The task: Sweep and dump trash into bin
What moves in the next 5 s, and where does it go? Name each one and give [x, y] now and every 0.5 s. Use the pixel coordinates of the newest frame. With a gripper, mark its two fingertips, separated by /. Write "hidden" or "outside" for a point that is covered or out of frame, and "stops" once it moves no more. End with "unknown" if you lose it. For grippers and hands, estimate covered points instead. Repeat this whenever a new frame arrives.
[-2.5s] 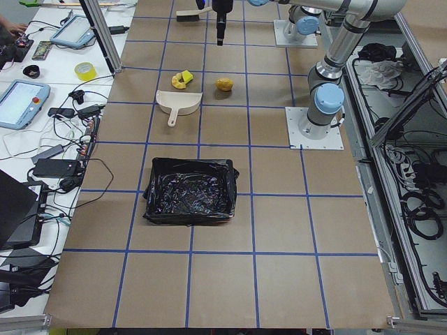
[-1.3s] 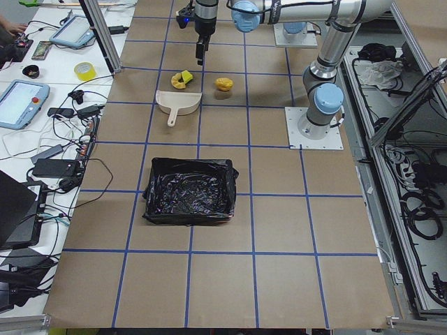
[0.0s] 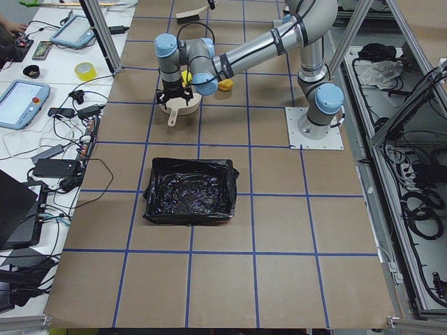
hand brush with black bristles: [191, 14] [190, 14] [189, 14] [190, 15] [192, 16] [193, 19] [193, 18] [193, 17] [193, 23] [193, 36] [193, 50]
robot's left gripper: [167, 108]/[187, 105] [164, 117]/[183, 116] [163, 120]/[182, 119] [166, 121]/[182, 120] [168, 121]/[178, 120] [168, 120]/[178, 119] [170, 119]/[177, 118] stops
robot's right gripper: [213, 12]/[213, 10] [210, 6]/[210, 5] [210, 9]/[209, 8] [215, 13]/[214, 12] [219, 18]/[219, 17] [219, 20]/[218, 16] [218, 20]/[217, 14] [213, 17]/[213, 14] [210, 12]/[210, 10] [209, 21]/[209, 18] [214, 44]/[214, 40]

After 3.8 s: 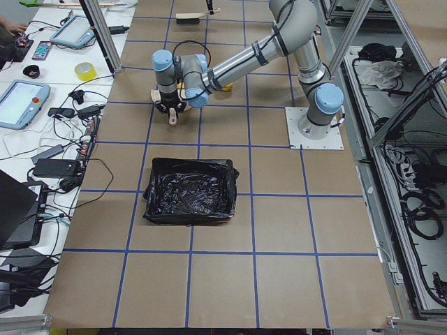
beige dustpan: [173, 101] [173, 101] [174, 101] [174, 101] [175, 100] [175, 99] [177, 100] [179, 105] [192, 106] [210, 106] [215, 106]
hand brush with black bristles: [193, 17] [193, 30] [193, 44] [193, 58] [192, 67] [190, 75] [192, 73] [200, 56] [215, 56] [232, 61] [232, 71]
curved pale bread piece: [177, 82] [177, 82] [177, 82] [177, 82] hidden hidden hidden [177, 107] [189, 106] [207, 106] [211, 106]
yellow sponge piece: hidden hidden hidden hidden hidden hidden hidden [186, 107] [200, 106] [218, 105] [223, 105]
robot's left gripper: [171, 118]/[177, 117] [171, 118]/[178, 117] [171, 118]/[178, 118] [172, 117]/[178, 117] [172, 115]/[179, 115] [173, 115]/[179, 114] [172, 115]/[179, 114] [173, 121]/[180, 121] [191, 124]/[198, 124] [212, 120]/[218, 119] [216, 121]/[223, 120]
robot's right gripper: [212, 15]/[212, 13] [209, 14]/[209, 11] [213, 33]/[213, 30] [211, 58]/[211, 54] [209, 77]/[209, 73] [210, 84]/[210, 81] [210, 86]/[211, 83] [219, 58]/[220, 55] [242, 50]/[244, 46] [259, 67]/[261, 63] [261, 80]/[263, 77]

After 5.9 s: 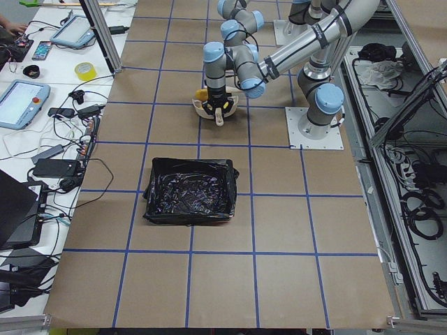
beige dustpan: [216, 107] [208, 109] [207, 111] [206, 111] [203, 111] [200, 112] [196, 113] [194, 113] [194, 112] [192, 111] [189, 108]
hand brush with black bristles: [223, 89] [217, 95] [220, 91] [211, 80] [202, 75] [198, 83] [194, 91] [196, 94] [202, 91] [204, 81] [199, 57]
orange-yellow potato-shaped lump: [203, 95] [191, 97] [183, 96] [182, 96] [182, 97] [184, 97] [186, 98] hidden hidden hidden hidden
curved pale bread piece: [212, 107] [206, 108] [205, 109] [204, 110] [201, 110] [195, 111] [190, 112] [189, 112] [190, 112] [189, 111] [185, 109]
yellow sponge piece: [225, 105] [220, 107] [219, 108] [217, 109] [215, 109] [211, 110] [208, 111] [206, 111] [206, 111] [205, 110] hidden
robot's left gripper: [216, 121]/[223, 120] [210, 122]/[217, 121] [209, 124]/[216, 123] [209, 124]/[216, 123] [204, 125]/[211, 124] [200, 127]/[207, 126] [198, 129]/[205, 127] [198, 128]/[205, 127] [198, 128]/[205, 127] [197, 125]/[203, 123] [195, 123]/[202, 121]
robot's right gripper: [247, 94]/[249, 91] [244, 96]/[245, 93] [245, 95]/[246, 91] [245, 80]/[245, 77] [221, 70]/[220, 67] [207, 73]/[206, 70] [211, 83]/[210, 80] [223, 95]/[222, 91] [229, 94]/[228, 91] [233, 84]/[232, 80] [229, 70]/[228, 67]

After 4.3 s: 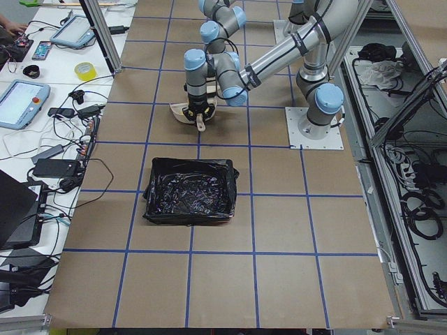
beige dustpan: [193, 112] [190, 109] [187, 106] [184, 118] [182, 133] [184, 151] [192, 170] [200, 188] [203, 192] [198, 178] [193, 163]
hand brush with black bristles: [206, 89] [200, 65] [195, 41] [192, 26] [190, 14] [189, 9] [190, 11] [191, 12] stops
orange-yellow potato-shaped lump: hidden hidden hidden hidden [184, 126] [188, 135] [196, 152] [203, 168] [205, 177] [199, 175] [194, 173]
curved pale bread piece: [191, 112] [186, 109] [182, 107] [180, 120] [179, 138] [181, 154] [186, 169] [191, 185] [193, 192] [191, 189] [189, 187]
yellow sponge piece: [205, 110] hidden hidden hidden [196, 140] [198, 149] [203, 166] [208, 183] [208, 196] [203, 202] [197, 209]
robot's left gripper: [197, 126]/[204, 125] [196, 123]/[203, 122] [194, 124]/[201, 122] [194, 130]/[200, 128] [199, 146]/[206, 141] [218, 182]/[224, 175] [234, 207]/[240, 200] [230, 212]/[238, 206] [214, 206]/[224, 203] [201, 197]/[211, 195] [191, 180]/[201, 180]
robot's right gripper: [233, 88]/[232, 85] [231, 75]/[230, 72] [219, 43]/[219, 40] [216, 15]/[216, 12] [212, 8]/[213, 6] [208, 10]/[208, 8] [210, 11]/[210, 9] [211, 12]/[211, 9] [211, 13]/[211, 10] stops

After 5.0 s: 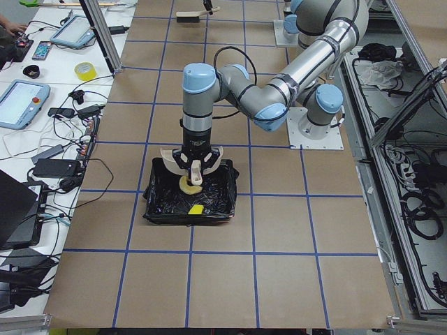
beige dustpan: [193, 162] [184, 133] [174, 104] [171, 93] [175, 100] [177, 105] stops
robot's left gripper: [191, 179]/[201, 178] [175, 145]/[184, 146] [170, 115]/[177, 115] [170, 115]/[177, 114] [169, 118]/[176, 118] [169, 119]/[175, 119] [166, 115]/[182, 116] [164, 101]/[183, 97] [174, 90]/[191, 82] [186, 81]/[199, 68] [200, 75]/[210, 61]
robot's right gripper: [212, 15]/[212, 11] [209, 13]/[210, 6] outside outside outside outside outside stops

